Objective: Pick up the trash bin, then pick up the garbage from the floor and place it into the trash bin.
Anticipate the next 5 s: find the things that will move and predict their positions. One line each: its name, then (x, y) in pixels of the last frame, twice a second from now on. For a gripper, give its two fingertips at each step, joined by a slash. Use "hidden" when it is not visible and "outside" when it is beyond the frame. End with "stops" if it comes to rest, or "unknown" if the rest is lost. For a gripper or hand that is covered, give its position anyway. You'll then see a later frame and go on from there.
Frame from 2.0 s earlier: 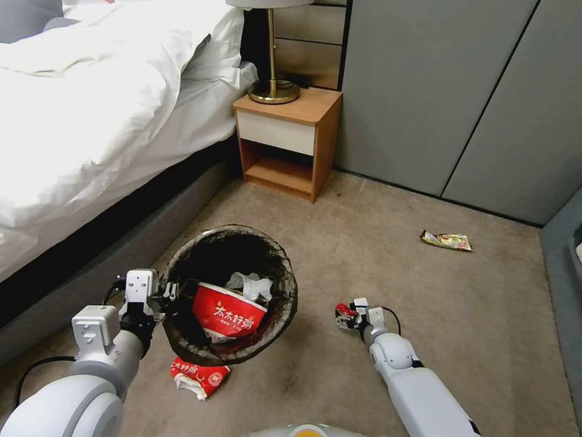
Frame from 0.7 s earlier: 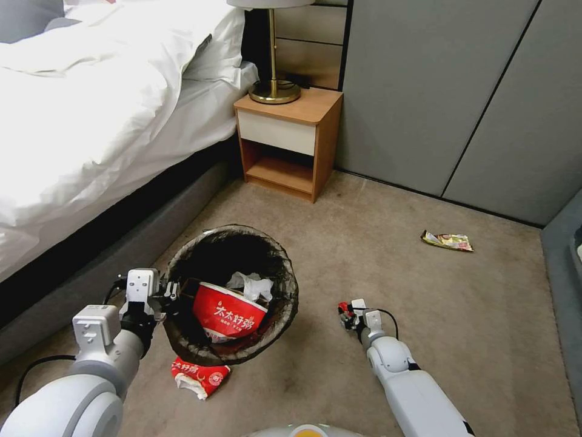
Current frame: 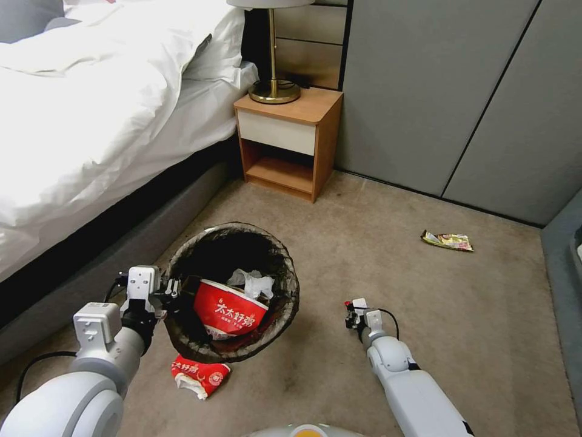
small red wrapper: (350, 310) (357, 252) (309, 253) (260, 253) (239, 278) (236, 319) (236, 336) (233, 336) (232, 336) (233, 334) (234, 329)
green and gold foil wrapper: (447, 241) (447, 241) (447, 241) (447, 241) (447, 241) (447, 241) (447, 241) (447, 241) (430, 235) (388, 222) (351, 213)
robot's right gripper: (349, 305)/(349, 305) (353, 237)/(353, 237) (313, 210)/(313, 210) (252, 235)/(252, 235) (233, 265)/(231, 267) (245, 255)/(222, 277) (259, 239)/(220, 274) (331, 190)/(289, 213) (419, 198)/(370, 209) (442, 221)/(391, 226) (436, 230)/(387, 234)

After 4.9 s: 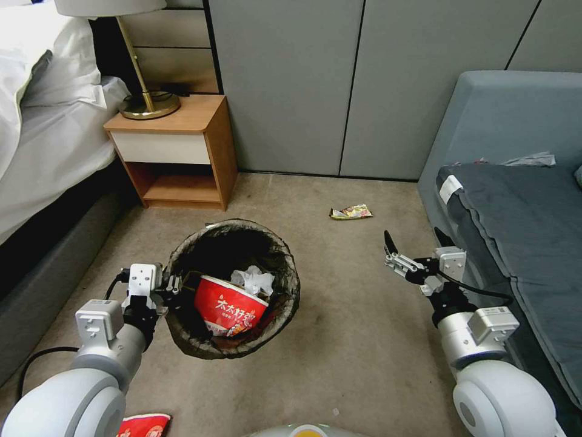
green and gold foil wrapper: (351, 213) (351, 213) (351, 218) (356, 239) (360, 261) (366, 281) stops
yellow snack wrapper: hidden hidden (166, 310) (154, 341) (137, 381) (123, 414) stops
robot's right gripper: (436, 228)/(387, 232) (437, 239)/(389, 239) (437, 246)/(389, 245) (437, 245)/(389, 245) (435, 247)/(387, 247) (433, 248)/(386, 248) (414, 256)/(375, 252) (389, 260)/(357, 253) (385, 273)/(355, 264) (383, 279)/(354, 270) (381, 288)/(353, 278)

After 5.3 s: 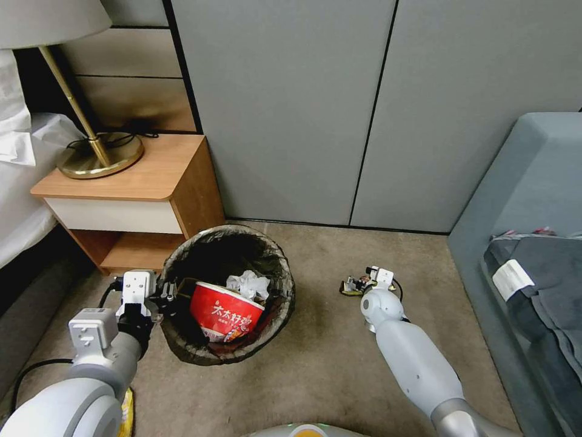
green and gold foil wrapper: (366, 285) (366, 285) (366, 285) (366, 285) (364, 282) (361, 282) (360, 282) (363, 263) (362, 222) (338, 198) (284, 209)
robot's right gripper: (380, 287)/(353, 277) (381, 292)/(354, 280) (381, 292)/(354, 280) (378, 291)/(351, 279) (373, 288)/(355, 280) (366, 285)/(363, 283) (366, 284)/(366, 284) (371, 267)/(371, 267) (371, 213)/(371, 213) (354, 190)/(353, 190) (289, 201)/(288, 202)

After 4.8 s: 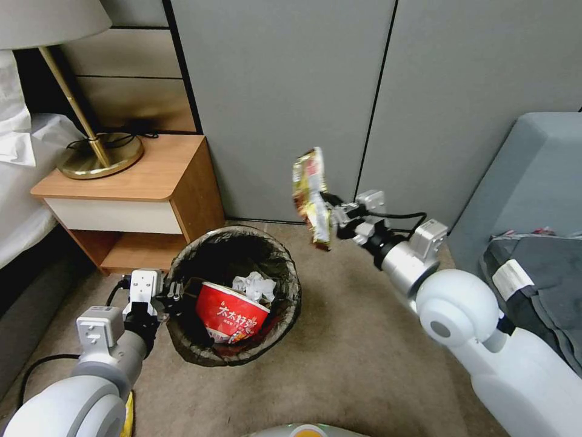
green and gold foil wrapper: (312, 198) (243, 227) (231, 259) (229, 272) (222, 296) (224, 301) (227, 306) (228, 310) (226, 309) stops
yellow snack wrapper: (121, 418) (121, 418) (121, 418) (121, 418) (121, 418) (121, 418) (121, 418) (121, 418) (123, 416) (136, 402) (166, 377)
robot's right gripper: (321, 193)/(321, 193) (251, 222)/(251, 222) (241, 252)/(241, 252) (239, 259)/(237, 261) (256, 247)/(232, 267) (291, 218)/(252, 245) (380, 186)/(336, 198) (446, 214)/(396, 216) (452, 244)/(400, 245) (454, 252)/(401, 252) (448, 260)/(396, 260)

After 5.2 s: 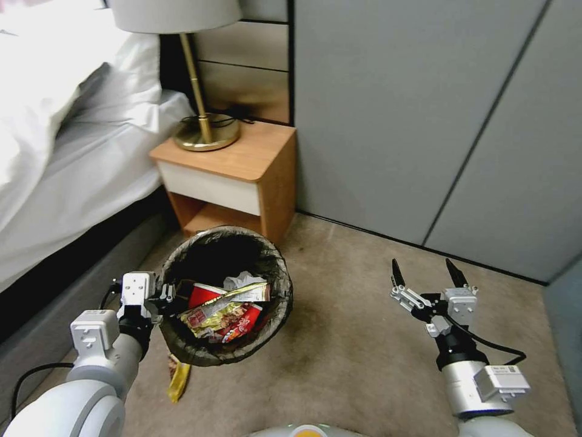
yellow snack wrapper: (179, 368) (225, 341) (267, 330) (310, 319) (339, 323) (360, 328) stops
robot's right gripper: (447, 261)/(395, 261) (444, 262)/(392, 262) (439, 263)/(388, 263) (433, 266)/(383, 266) (431, 266)/(382, 266) (399, 275)/(358, 271) (379, 306)/(345, 296) (375, 326)/(342, 315) (374, 326)/(343, 315) (374, 321)/(344, 309) (378, 322)/(348, 310)

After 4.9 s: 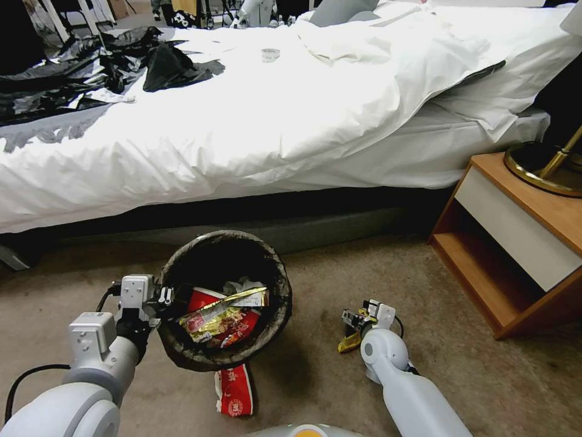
yellow snack wrapper: (360, 328) (360, 328) (359, 327) (356, 327) (351, 320) (365, 297) (340, 231) (288, 235) (247, 269) (237, 287) (235, 297)
robot's right gripper: (378, 323)/(348, 310) (380, 324)/(350, 311) (382, 327)/(352, 314) (375, 324)/(355, 316) (367, 319)/(364, 318) (377, 289)/(377, 289) (360, 223)/(360, 223) (302, 211)/(302, 211) (252, 243)/(252, 243) (246, 262)/(240, 267) (254, 258)/(226, 280)

